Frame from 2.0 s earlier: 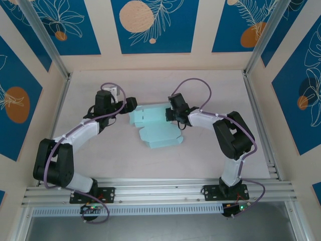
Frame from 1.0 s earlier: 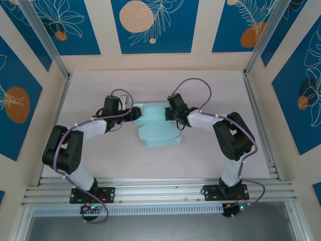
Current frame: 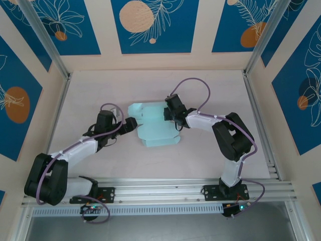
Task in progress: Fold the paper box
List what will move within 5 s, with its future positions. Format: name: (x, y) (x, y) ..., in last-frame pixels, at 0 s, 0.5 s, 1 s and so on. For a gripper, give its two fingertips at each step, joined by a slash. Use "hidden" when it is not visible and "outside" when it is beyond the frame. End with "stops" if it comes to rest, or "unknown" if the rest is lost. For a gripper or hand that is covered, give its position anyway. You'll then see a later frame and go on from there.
robot's left gripper: (122, 127)/(135, 122) (134, 128)/(146, 123) (138, 124)/(150, 120) (141, 119)/(154, 117) (145, 116)/(158, 115) (133, 105)/(148, 111) (102, 109)/(115, 107) (114, 114)/(125, 112) (124, 110)/(134, 111) (132, 112)/(142, 114) (136, 117)/(140, 118)

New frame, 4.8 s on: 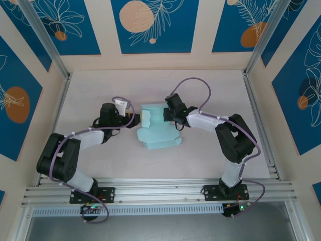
light blue paper box: (159, 127) (157, 126) (155, 125) (150, 124) (147, 123) (144, 123) (137, 123) (139, 126) stops
robot's left gripper: (135, 115)/(141, 116) (135, 117)/(141, 119) (137, 117)/(143, 119) (134, 113)/(139, 114) (132, 110)/(137, 111) (129, 109)/(130, 109) (120, 110)/(124, 110) (123, 111)/(129, 111) (122, 110)/(129, 110) (123, 113)/(127, 113) (125, 110)/(128, 110)
robot's right gripper: (168, 113)/(169, 113) (167, 113)/(168, 112) (165, 112)/(166, 112) (162, 112)/(163, 112) (161, 112)/(162, 112) (158, 110)/(159, 110) (152, 115)/(153, 115) (154, 117)/(156, 117) stops

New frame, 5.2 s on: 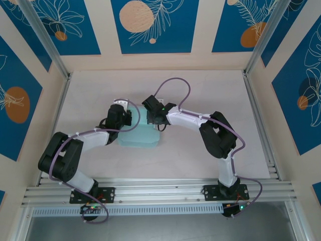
light blue paper box: (139, 126) (135, 125) (135, 127) (136, 128) (136, 127) (134, 126) (135, 127) (141, 132) (150, 139) stops
robot's left gripper: (126, 110)/(127, 110) (121, 108)/(122, 108) (120, 111)/(121, 111) (116, 115)/(124, 114) (115, 123)/(124, 123) (120, 122)/(122, 122) (118, 120)/(120, 120) (115, 114)/(130, 112) (126, 118)/(141, 121) (134, 125)/(145, 128) (136, 127)/(144, 129)
robot's right gripper: (154, 118)/(155, 118) (150, 116)/(151, 116) (149, 117)/(150, 117) (152, 119)/(153, 119) (152, 119)/(153, 119) (150, 118)/(151, 118) (148, 117)/(149, 117) (153, 120)/(154, 120) (160, 129)/(161, 129) (162, 133)/(163, 133) (161, 132)/(165, 130)

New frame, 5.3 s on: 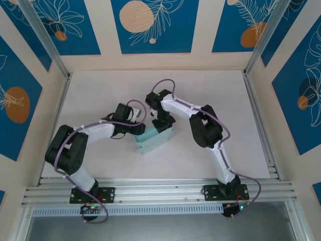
light blue paper box: (152, 137) (155, 136) (156, 134) (153, 134) (153, 134) (153, 134) (152, 133) (153, 129) (157, 124) stops
robot's left gripper: (135, 127)/(143, 129) (135, 127)/(142, 129) (133, 122)/(143, 124) (112, 123)/(123, 121) (119, 130)/(126, 129) (127, 129)/(132, 129) (128, 130)/(133, 129) (137, 137)/(142, 137) (142, 138)/(149, 138) (121, 104)/(134, 110) (138, 98)/(142, 108)
robot's right gripper: (163, 133)/(166, 131) (168, 131)/(169, 130) (167, 128)/(167, 128) (153, 119)/(159, 113) (150, 106)/(158, 99) (189, 131)/(194, 131) (169, 143)/(172, 144) (163, 124)/(166, 125) (167, 108)/(170, 109) (183, 111)/(190, 112) (179, 123)/(189, 123)

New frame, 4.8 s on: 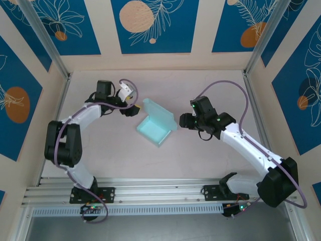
light blue paper box: (157, 124) (157, 124) (157, 123) (157, 123) (159, 117) (161, 113) (160, 111) (158, 111) (156, 112) (156, 114) (156, 115)
robot's left gripper: (132, 97)/(140, 108) (144, 101)/(147, 111) (149, 104)/(150, 110) (149, 107)/(150, 108) (149, 104)/(149, 104) (148, 106)/(148, 106) (145, 104)/(145, 104) (144, 105)/(144, 105) (145, 108)/(145, 108) (144, 114)/(144, 114) (142, 119)/(149, 120)
robot's right gripper: (183, 120)/(191, 121) (174, 124)/(186, 123) (170, 119)/(178, 117) (172, 120)/(176, 119) (174, 114)/(179, 113) (175, 105)/(178, 104) (171, 98)/(173, 98) (168, 102)/(170, 102) (169, 105)/(170, 105) (168, 113)/(169, 113) (168, 119)/(170, 119)

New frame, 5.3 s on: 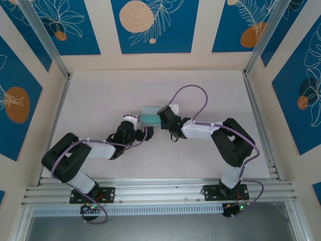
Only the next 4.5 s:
light blue paper box: (155, 116) (155, 117) (155, 117) (154, 117) (153, 118) (153, 120) stops
robot's left gripper: (137, 126)/(152, 127) (121, 119)/(137, 120) (130, 94)/(145, 97) (139, 108)/(152, 111) (140, 109)/(152, 112) (140, 110)/(152, 112) (137, 113)/(149, 115) (131, 117)/(141, 117) (117, 117)/(130, 114) (110, 118)/(124, 113)
robot's right gripper: (168, 119)/(170, 119) (168, 120)/(169, 120) (168, 121)/(169, 120) (167, 123)/(172, 123) (162, 130)/(174, 128) (164, 120)/(175, 119) (164, 121)/(174, 123) (163, 121)/(172, 123) (152, 131)/(164, 123) (151, 137)/(157, 127)

